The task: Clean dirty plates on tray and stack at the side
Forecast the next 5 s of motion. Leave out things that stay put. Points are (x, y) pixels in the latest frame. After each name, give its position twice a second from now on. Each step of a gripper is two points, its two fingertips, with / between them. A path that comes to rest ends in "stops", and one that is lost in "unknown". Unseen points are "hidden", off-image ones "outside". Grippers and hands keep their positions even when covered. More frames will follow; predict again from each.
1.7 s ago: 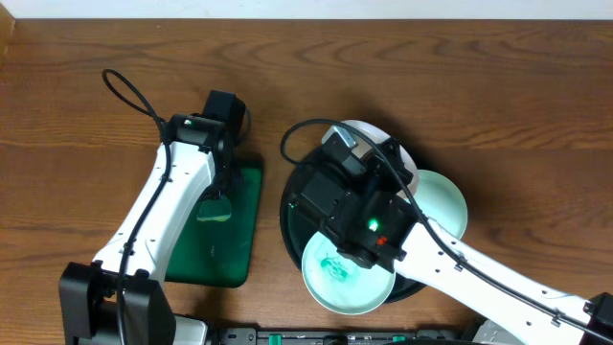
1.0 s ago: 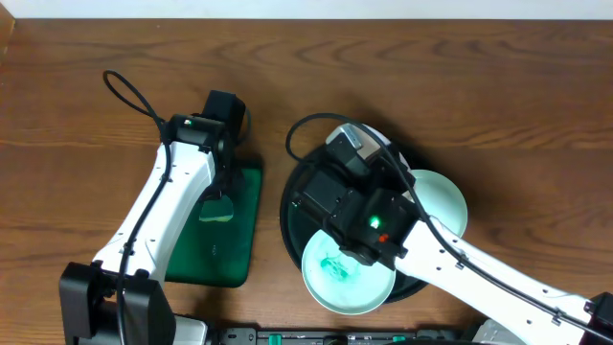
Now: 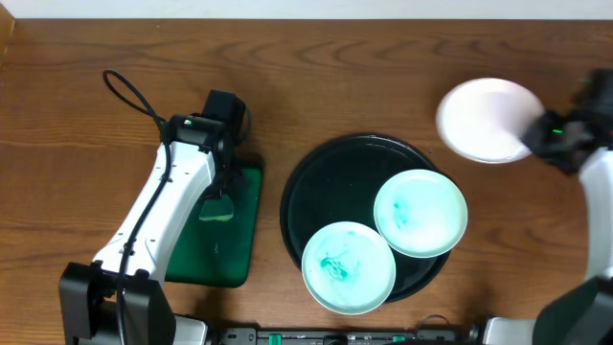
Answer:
white plate: (490, 121) (531, 152) (542, 160) stops
mint green plate: (420, 213) (420, 213) (420, 213) (420, 213) (420, 213) (420, 213) (420, 213) (418, 209) (409, 196) (392, 180) (382, 183)
robot's right gripper: (537, 143)/(537, 143) (573, 191)/(573, 191) (558, 157)/(584, 191) (540, 109)/(582, 140) (473, 178)/(509, 197) (446, 215)/(476, 230) (446, 220)/(467, 232) (454, 226)/(454, 226) (447, 216)/(447, 216) (433, 194)/(433, 194) (415, 203)/(415, 203)

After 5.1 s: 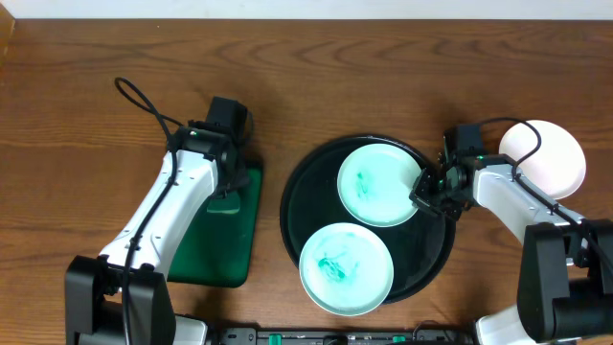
mint green plate: (380, 185) (379, 185) (378, 186) (377, 186) (377, 186) (374, 186) (373, 186) (373, 186) (372, 186) (366, 185) (357, 187)
heavily stained mint plate: (346, 269) (347, 270) (348, 271) (349, 271) (348, 271) (347, 271) (346, 272) (346, 272) (346, 272) (350, 275) (357, 279)
green and yellow sponge: (225, 196) (284, 193) (342, 189) (384, 185) (377, 185) (352, 183) (359, 189) (380, 196) (383, 187) (357, 172) (335, 179)
robot's left gripper: (218, 182)/(220, 181) (281, 163)/(283, 163) (351, 185)/(353, 185) (389, 176)/(391, 176) (367, 174)/(369, 174) (336, 171)/(338, 172) (369, 190)/(371, 190) (401, 191)/(403, 192) (393, 182)/(395, 182) (347, 159)/(349, 159) (318, 170)/(319, 170)
robot's right gripper: (415, 203)/(415, 203) (414, 203)/(414, 203) (413, 202)/(413, 202) (413, 202)/(413, 202) (413, 202)/(413, 202) (409, 202)/(409, 202) (409, 202)/(409, 202) (409, 203)/(409, 203) (408, 205)/(408, 205) (408, 207)/(408, 207) (394, 208)/(394, 208)

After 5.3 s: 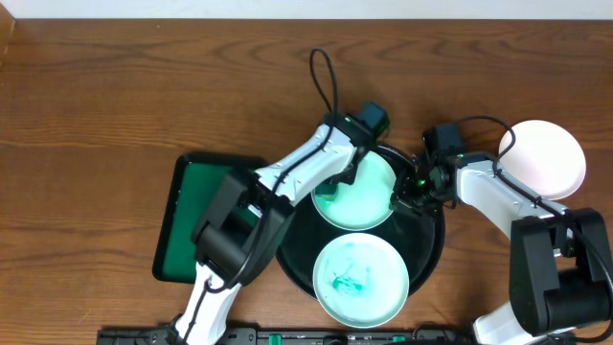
mint green plate: (354, 190) (357, 192) (359, 194) (358, 193) (356, 193) (352, 197) (348, 202) (345, 207) (345, 209) (353, 198) (354, 196)
heavily stained mint plate: (360, 280) (361, 283) (362, 286) (365, 286) (372, 285) (391, 284) (400, 281) (409, 279) (407, 282) (386, 285) (387, 285)
round black tray: (358, 224) (360, 227) (362, 229) (361, 228) (362, 229) (365, 232) (367, 233) (369, 235) (369, 236) (369, 231) (370, 230)
green and yellow sponge: (331, 183) (344, 189) (351, 193) (319, 177) (278, 168) (261, 168) stops
robot's left gripper: (322, 172)/(323, 173) (340, 180)/(341, 181) (360, 185)/(362, 185) (306, 159)/(308, 159) (275, 155)/(277, 155) (260, 153)/(262, 153) stops
robot's right gripper: (393, 208)/(393, 208) (395, 213)/(395, 213) (396, 213)/(396, 213) (395, 212)/(395, 212) (393, 204)/(393, 204) (407, 177)/(412, 178) (396, 196)/(413, 202) (376, 182)/(390, 188) (369, 186)/(383, 192) (392, 191)/(406, 201) (393, 188)/(407, 197)

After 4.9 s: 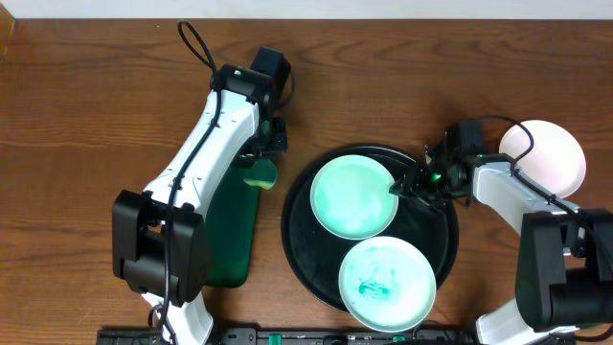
mint green plate: (354, 196) (354, 196) (354, 196) (354, 196) (353, 197) (350, 197) (347, 194) (380, 204) (376, 195) (360, 180) (351, 165)
robot's right gripper: (392, 189)/(405, 198) (403, 180)/(421, 186) (381, 190)/(402, 192) (386, 191)/(407, 194) (377, 187)/(394, 190) (383, 189)/(389, 191) (384, 194)/(384, 194) (423, 197)/(423, 197) (410, 216)/(410, 216) (382, 195)/(382, 195) (394, 172)/(394, 172)

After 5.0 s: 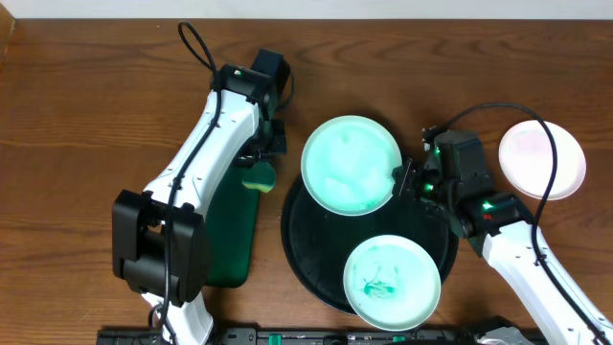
mint green plate: (351, 165) (383, 169) (408, 146) (422, 157) (421, 165) (417, 167) (413, 167) (444, 162) (501, 152) (549, 170) (548, 162)
robot's right gripper: (394, 172)/(394, 172) (427, 166)/(427, 166) (456, 134)/(456, 134) (457, 137)/(457, 137) (431, 137)/(431, 137) (427, 138)/(427, 138) (426, 137)/(426, 137) (419, 156)/(419, 156) (527, 165)/(527, 165) (586, 208)/(586, 208) (578, 195)/(578, 195)

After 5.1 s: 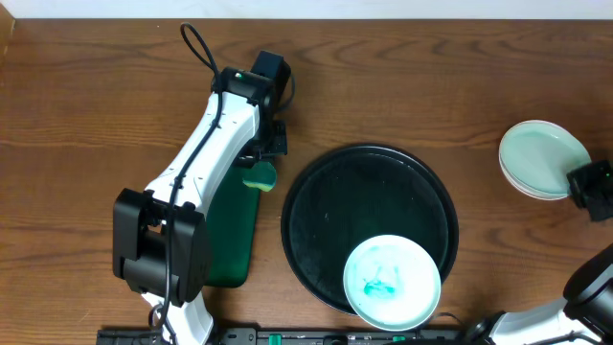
heavily stained mint plate: (392, 283) (392, 283) (392, 283) (392, 283) (392, 283) (392, 283) (392, 283) (394, 282) (396, 281) (394, 277) (378, 257)
robot's right gripper: (573, 192)/(573, 192) (572, 195)/(572, 195) (576, 192)/(579, 200) (563, 169)/(573, 195) (464, 140)/(493, 157) (403, 217)/(432, 218) (396, 253)/(425, 254) (377, 242)/(400, 238) (381, 221)/(410, 219) (404, 233)/(439, 237) (408, 245)/(423, 245)

